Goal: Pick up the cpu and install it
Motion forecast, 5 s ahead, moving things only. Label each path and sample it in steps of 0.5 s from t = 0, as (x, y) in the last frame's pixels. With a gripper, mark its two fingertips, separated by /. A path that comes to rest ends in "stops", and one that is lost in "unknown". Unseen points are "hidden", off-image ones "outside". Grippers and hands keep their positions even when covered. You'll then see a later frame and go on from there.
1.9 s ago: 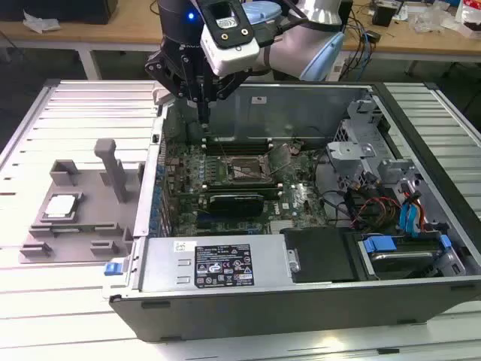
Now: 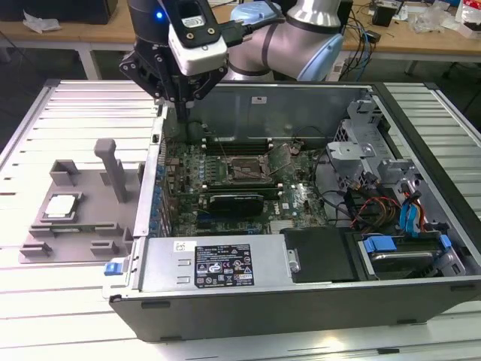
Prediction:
gripper: (185, 125)/(185, 125) (175, 125)/(175, 125) (161, 125)/(160, 125) (152, 125)/(152, 125) (141, 126)/(140, 126) (130, 126)/(130, 126) (120, 126)/(120, 126) (111, 126)/(110, 126) (101, 127)/(101, 127) (93, 127)/(92, 127) (84, 127)/(84, 127)

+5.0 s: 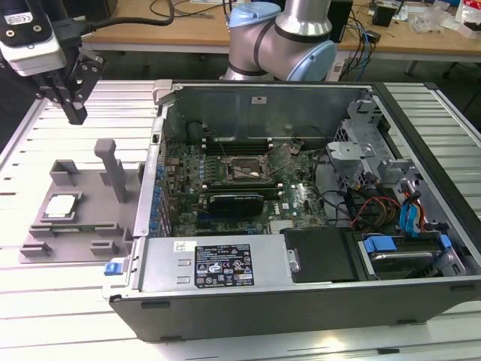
gripper: (84, 127)/(84, 127) (77, 128)/(77, 128) (71, 129)/(70, 129) (65, 130)/(65, 130) (63, 135)/(63, 135) (62, 138)/(62, 138) (61, 141)/(61, 141) (60, 143)/(60, 143) (59, 145)/(59, 145) (58, 147)/(57, 147) (56, 150)/(56, 150)

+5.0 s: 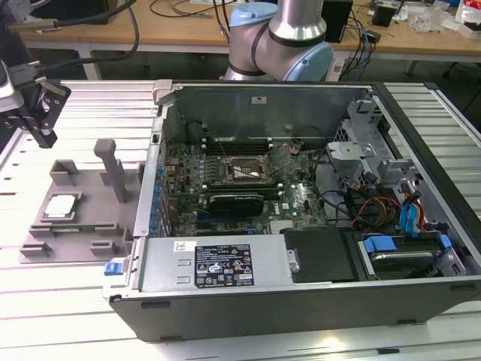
gripper: (56, 150)/(56, 150) (57, 155)/(56, 155) (58, 158)/(58, 158) (60, 159)/(59, 159) (60, 158)/(60, 158) (61, 157)/(60, 157) (61, 157)/(60, 157) (59, 157)/(59, 157) (58, 158)/(57, 158) (57, 160)/(57, 160) (57, 163)/(56, 163)

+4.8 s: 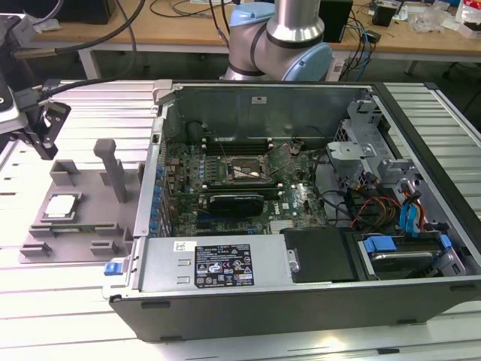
gripper: (57, 162)/(57, 161) (53, 165)/(53, 165) (52, 168)/(51, 168) (51, 176)/(51, 176) (53, 182)/(53, 182) (54, 187)/(54, 187) (56, 191)/(56, 191) (57, 193)/(57, 193) (59, 196)/(59, 196) (61, 196)/(57, 196) (68, 196)/(50, 196)

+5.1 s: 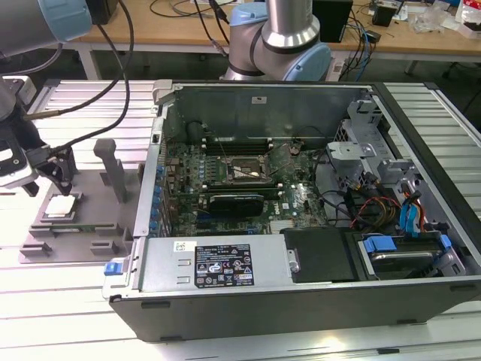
gripper: (71, 195)/(46, 196) (75, 197)/(47, 199) (76, 200)/(48, 202) (79, 204)/(51, 206) (81, 203)/(49, 206) (82, 206)/(51, 208) stops

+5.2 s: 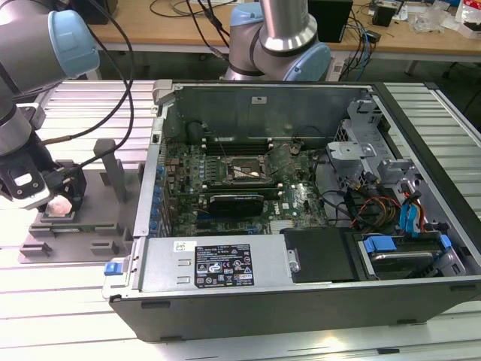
silver square CPU: (60, 205) (60, 205) (60, 205) (60, 205) (59, 205) (59, 204) (58, 203) (56, 200) (53, 197) (50, 194) (48, 190)
gripper: (83, 208)/(52, 210) (83, 208)/(52, 210) (81, 208)/(55, 211) (81, 208)/(55, 211) (81, 208)/(55, 210) (80, 208)/(55, 210) (79, 206)/(54, 208) (77, 203)/(52, 205) (75, 201)/(50, 203) (73, 198)/(48, 200) (71, 194)/(45, 196)

